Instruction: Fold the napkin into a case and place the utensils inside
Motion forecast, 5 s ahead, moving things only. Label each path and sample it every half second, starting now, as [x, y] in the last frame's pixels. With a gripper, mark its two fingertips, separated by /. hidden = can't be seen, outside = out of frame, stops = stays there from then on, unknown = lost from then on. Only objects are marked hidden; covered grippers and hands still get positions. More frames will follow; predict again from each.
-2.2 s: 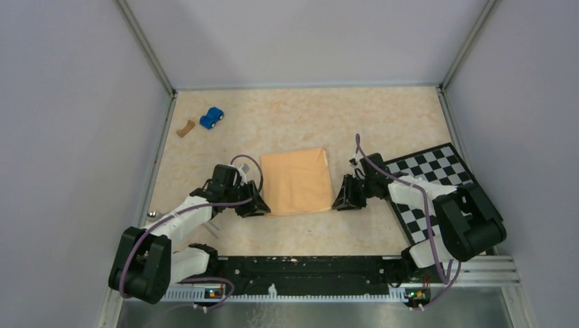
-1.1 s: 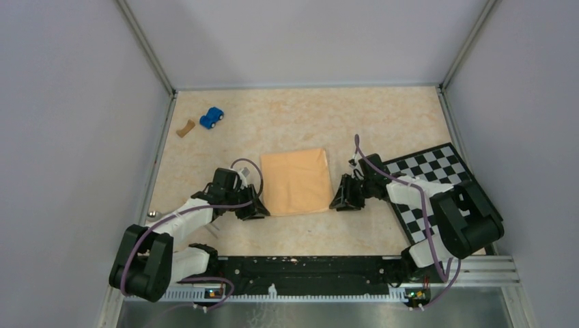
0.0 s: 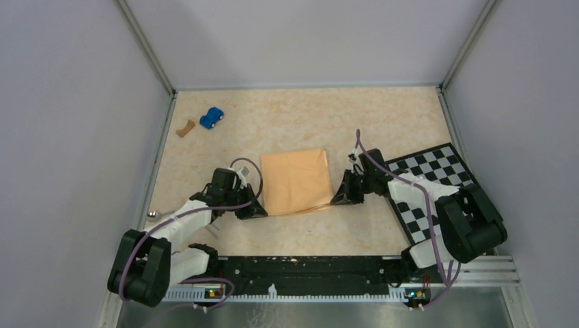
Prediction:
orange cloth napkin: [297, 182] [297, 182] [297, 182] [298, 182] [299, 182] [299, 182] [299, 181] [299, 180] [299, 180] [306, 176] [308, 174]
robot's left gripper: [267, 214]/[267, 214] [267, 214]/[267, 214] [263, 208]/[268, 206] [271, 216]/[271, 216] [272, 214]/[272, 214] [272, 214]/[272, 214] [271, 213]/[273, 212] [275, 168]/[278, 166] [264, 162]/[267, 160] [262, 161]/[267, 158] [260, 151]/[273, 148]
robot's right gripper: [331, 203]/[331, 203] [332, 200]/[332, 200] [336, 200]/[342, 201] [328, 201]/[332, 201] [274, 164]/[276, 165] [260, 167]/[261, 167] [258, 146]/[261, 147] [295, 133]/[300, 135] [305, 147]/[308, 150] [318, 141]/[324, 143] [340, 180]/[349, 183]

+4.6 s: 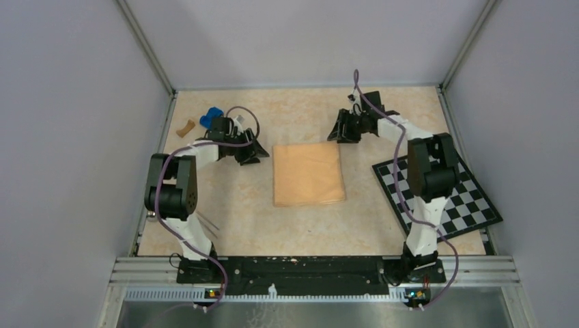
robot's left gripper: [260, 160]/[269, 155] [270, 174]/[283, 172] [269, 193]/[283, 191] stops
robot's right gripper: [327, 140]/[335, 142] [343, 195]/[349, 198] [341, 197]/[346, 199] [340, 194]/[345, 196] [340, 193]/[345, 196] [339, 192]/[343, 194] [339, 194]/[343, 197] [337, 192]/[341, 195] [338, 194]/[344, 197] stops

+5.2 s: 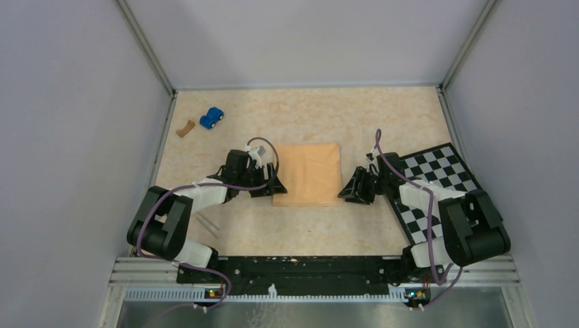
robot's left gripper: [273, 193]/[286, 191] [273, 193]/[287, 191] [274, 193]/[287, 191] [274, 193]/[287, 191] [274, 193]/[287, 191] [270, 194]/[284, 192] [267, 202]/[273, 200] [271, 203]/[274, 202] [272, 203]/[275, 203] [264, 203]/[273, 200] [270, 203]/[272, 203]
robot's right gripper: [339, 195]/[345, 199] [338, 195]/[343, 198] [336, 195]/[340, 198] [336, 197]/[340, 200] [335, 196]/[339, 198] [334, 194]/[340, 198] [336, 199]/[340, 201] [335, 199]/[338, 202] [336, 200]/[336, 201] [329, 188]/[329, 188] [305, 171]/[305, 171]

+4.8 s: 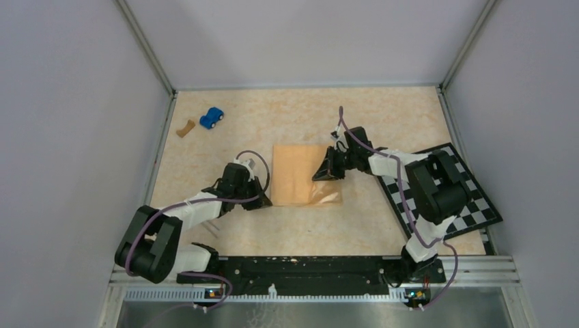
robot's left gripper: [270, 204]/[271, 204] [272, 203]/[272, 203] [273, 203]/[273, 203] [273, 203]/[273, 203] [273, 203]/[273, 203] [273, 203]/[273, 203] [263, 204]/[272, 202] [285, 189]/[288, 188] [284, 193]/[285, 193] stops
robot's right gripper: [313, 179]/[313, 179] [297, 166]/[297, 166] [284, 152]/[284, 152] [281, 151]/[281, 151] [277, 150]/[277, 150] [275, 147]/[275, 147] [275, 141]/[280, 144] [303, 145]/[308, 147] [322, 147]/[325, 149] [323, 136]/[327, 138] [327, 137]/[331, 140]

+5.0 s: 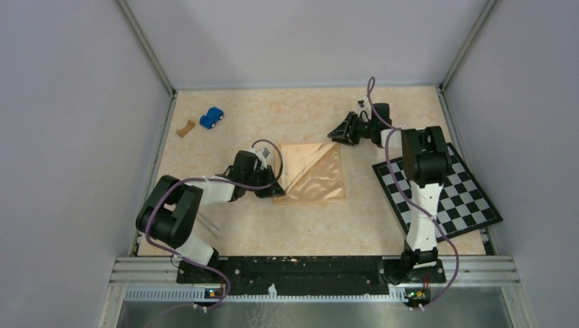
orange cloth napkin: [308, 174] [308, 174] [314, 175] [325, 178] [325, 178] [325, 178] [325, 178] [325, 178] [324, 178] [322, 178] [316, 179]
robot's left gripper: [284, 193]/[285, 193] [281, 183]/[289, 181] [271, 166]/[287, 162] [260, 168]/[278, 164] [237, 170]/[253, 162] [235, 175]/[251, 166] [236, 177]/[251, 169] [236, 178]/[252, 169] [255, 188]/[268, 178] [283, 191]/[291, 177] [289, 173]/[290, 171]
robot's right gripper: [328, 136]/[331, 139] [325, 136]/[331, 138] [328, 191]/[333, 191] [324, 197]/[336, 193] [299, 203]/[307, 198] [305, 206]/[308, 204] [303, 212]/[308, 208] [304, 214]/[310, 209] [308, 209]/[308, 209] [306, 206]/[306, 206] [305, 205]/[305, 205]

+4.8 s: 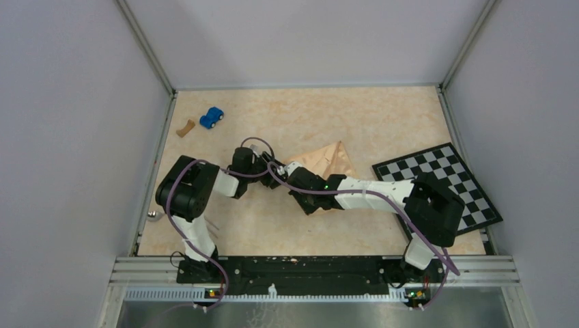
orange cloth napkin: [322, 178] [303, 179] [275, 192] [258, 200] [284, 192] [295, 193] [297, 193] [305, 194] [307, 194] stops
robot's left gripper: [289, 177]/[292, 169] [270, 170]/[270, 170] [223, 154]/[223, 154] [282, 172]/[282, 172] [311, 157]/[316, 155] [299, 147]/[315, 146] [275, 168]/[292, 166] [274, 172]/[285, 169] [267, 179]/[275, 176] [267, 178]/[277, 174] [271, 180]/[283, 176]
robot's right gripper: [305, 205]/[305, 205] [288, 209]/[288, 209] [231, 210]/[231, 210] [291, 211]/[291, 211] [326, 206]/[326, 206] [329, 211]/[338, 209] [342, 208]/[342, 208] [329, 176]/[337, 176] [306, 160]/[309, 162] [312, 158]/[317, 158] [336, 198]/[341, 200]

